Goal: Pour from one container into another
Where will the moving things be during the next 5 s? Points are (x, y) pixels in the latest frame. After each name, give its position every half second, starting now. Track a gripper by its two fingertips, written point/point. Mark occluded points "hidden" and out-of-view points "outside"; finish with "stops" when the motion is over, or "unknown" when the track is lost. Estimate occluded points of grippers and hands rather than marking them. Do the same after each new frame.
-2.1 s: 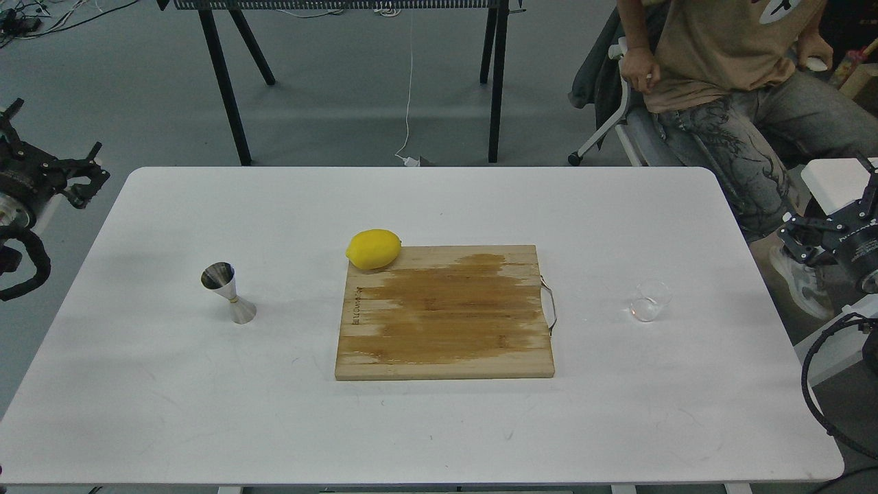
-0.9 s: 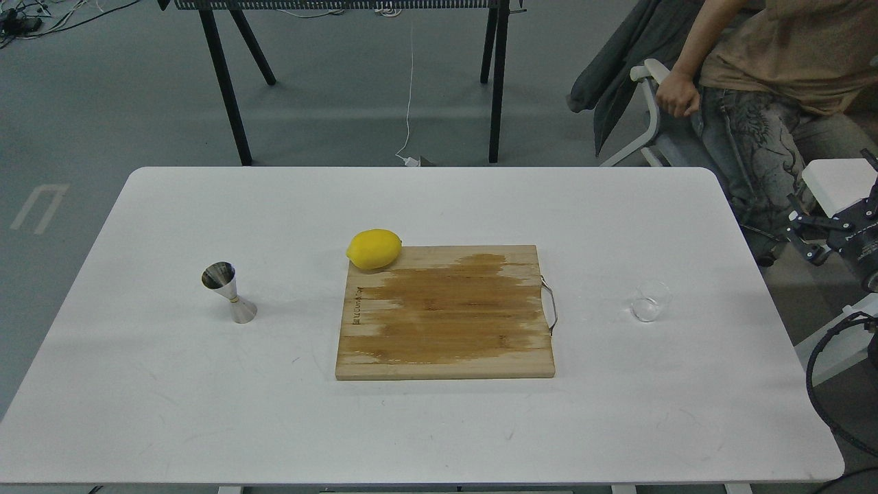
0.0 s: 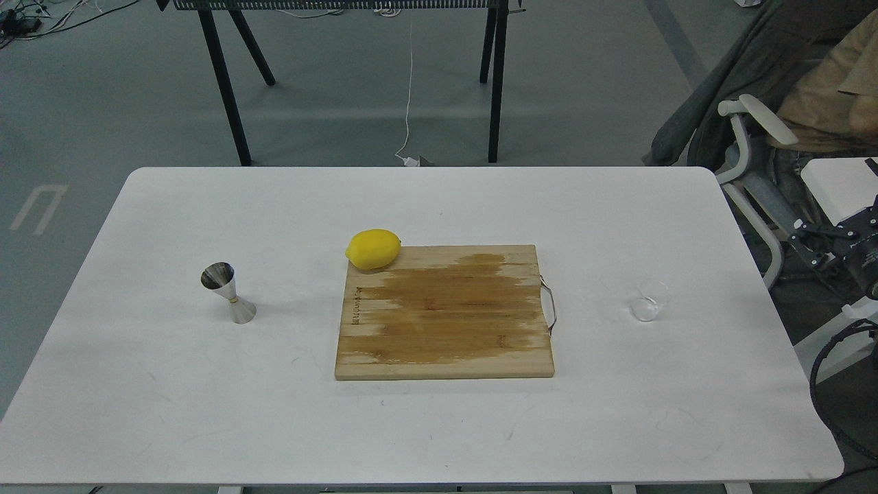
robot's left gripper: outside outside (123, 14)/(97, 55) (182, 37)/(139, 51) (173, 147)/(123, 138) (190, 272)/(146, 267) (222, 318)/(180, 316) (228, 317)/(187, 317) (248, 297)/(208, 297) (263, 283)/(227, 283) (257, 276)/(229, 277)
robot's right gripper: (870, 160)/(801, 199) (871, 163)/(802, 202) (875, 174)/(807, 211) (877, 180)/(810, 217) outside/(813, 221) stops

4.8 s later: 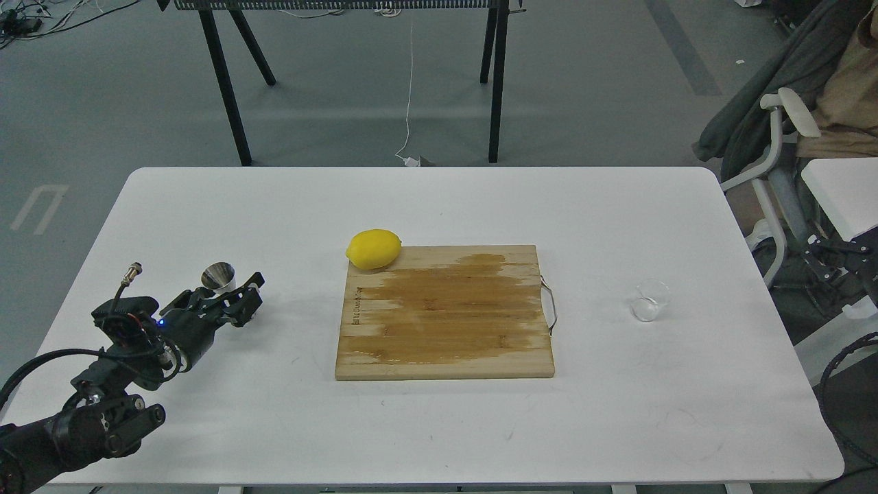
steel jigger: (229, 292) (227, 291) (229, 282) (267, 231) (420, 157) (436, 218) (451, 276) (445, 280) (444, 287) (444, 297) (447, 305)
robot's left gripper: (259, 277)/(227, 277) (253, 278)/(232, 278) (246, 277)/(243, 277) (266, 167)/(262, 167) (470, 158)/(467, 156) (497, 278)/(495, 276) (475, 278)/(469, 274) (472, 279)/(462, 272) (473, 281)/(460, 272) (473, 294)/(454, 280) (478, 313)/(443, 284)

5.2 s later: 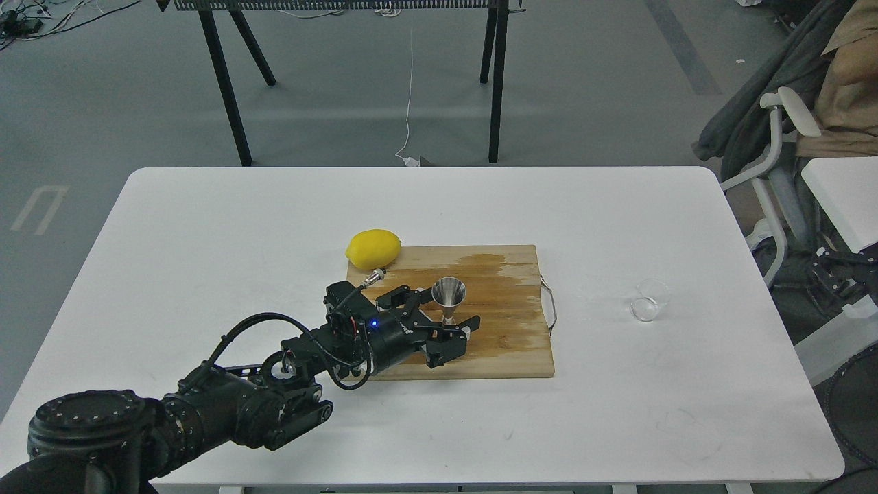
robot's left gripper: (478, 321)/(443, 291) (479, 327)/(444, 298) (479, 330)/(444, 301) (455, 326)/(421, 297) (429, 334)/(396, 306) (312, 217)/(274, 205) (198, 146)/(190, 186) (91, 101)/(124, 153) (104, 122)/(134, 172) (108, 130)/(138, 180) (110, 132)/(140, 181)
robot's right gripper: outside/(825, 228) outside/(825, 229) outside/(825, 229) outside/(825, 229) outside/(825, 229) outside/(825, 222) (859, 162)/(796, 203) (801, 200)/(738, 230) (769, 273)/(710, 288) (718, 303)/(665, 316) (690, 308)/(640, 324)

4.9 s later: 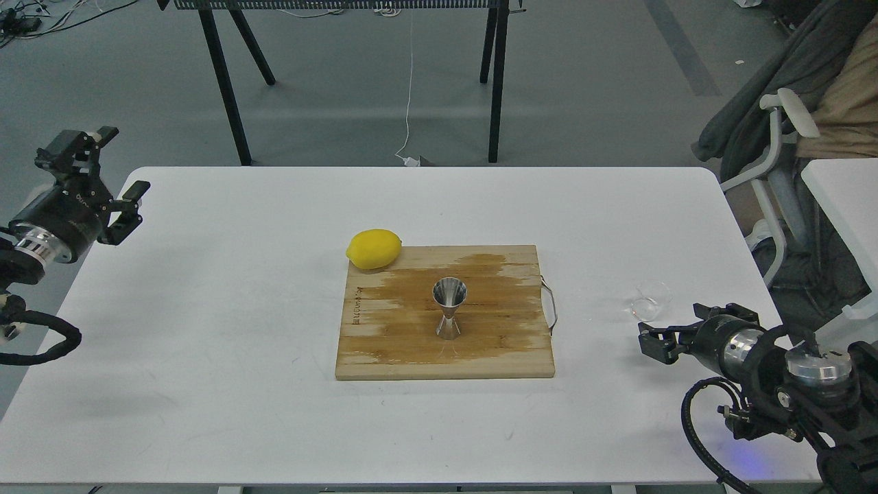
small clear glass beaker: (649, 302) (649, 302) (649, 302) (650, 301) (649, 299) (648, 296) (598, 217) (498, 219) (465, 236) (451, 247) (448, 260)
robot's left gripper: (110, 132)/(140, 181) (111, 136)/(140, 185) (109, 138)/(137, 187) (110, 144)/(139, 193) (112, 147)/(140, 196) (112, 149)/(139, 197) (120, 151)/(147, 199) (123, 158)/(149, 205) (133, 165)/(159, 212) stops
robot's right gripper: (694, 307)/(644, 323) (678, 298)/(629, 315) (680, 291)/(634, 306) (665, 291)/(632, 302) (657, 294)/(635, 302) (655, 288)/(633, 297) (604, 200)/(584, 217) (499, 186)/(490, 211) (462, 209)/(461, 233) (447, 219)/(449, 241) (442, 231)/(448, 251)

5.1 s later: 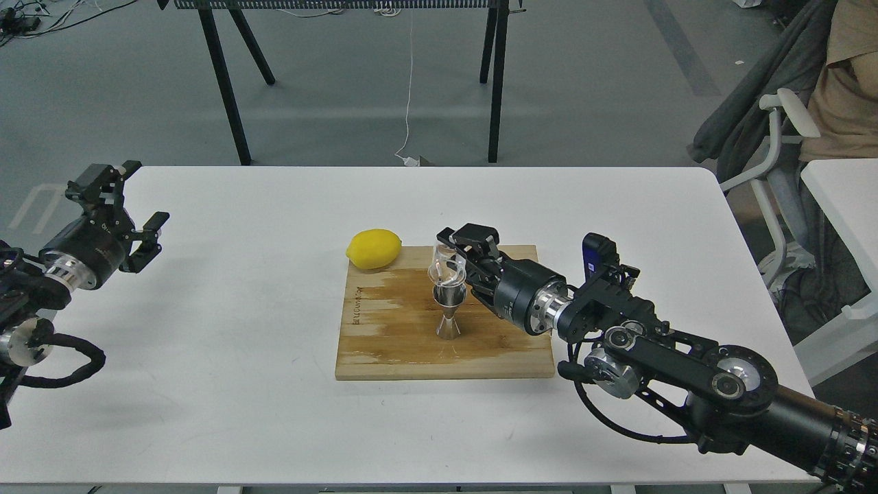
small clear glass beaker: (447, 263) (451, 266) (456, 267) (458, 267) (453, 262) (454, 262) (463, 244) (542, 195) (663, 206) (665, 252) (667, 298)
robot's right gripper: (442, 235)/(448, 255) (435, 241)/(444, 260) (446, 240)/(456, 257) (450, 237)/(460, 254) (441, 234)/(453, 250) (441, 234)/(453, 248) (446, 225)/(458, 240) (545, 135)/(530, 159) (693, 235)/(668, 238) (683, 292)/(659, 294) (687, 296)/(645, 299)

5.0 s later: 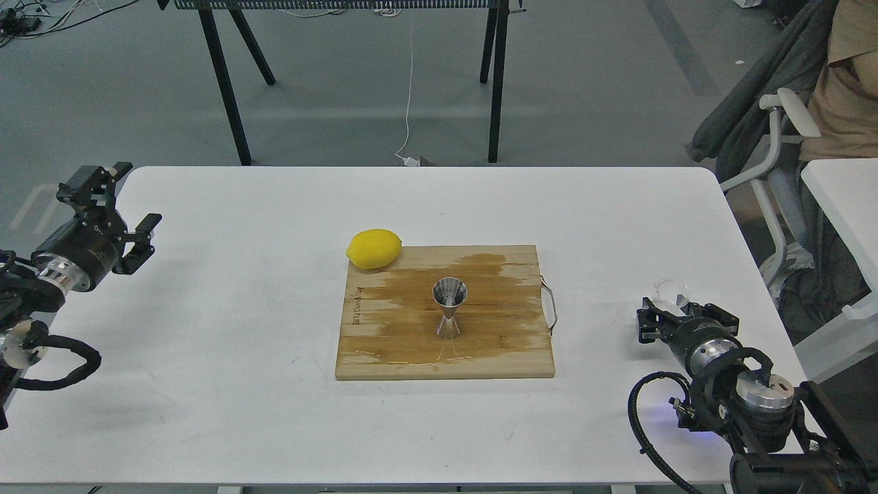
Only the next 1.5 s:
robot's right gripper: (687, 296)/(645, 299) (692, 297)/(640, 300) (692, 279)/(638, 284) (728, 174)/(665, 208)

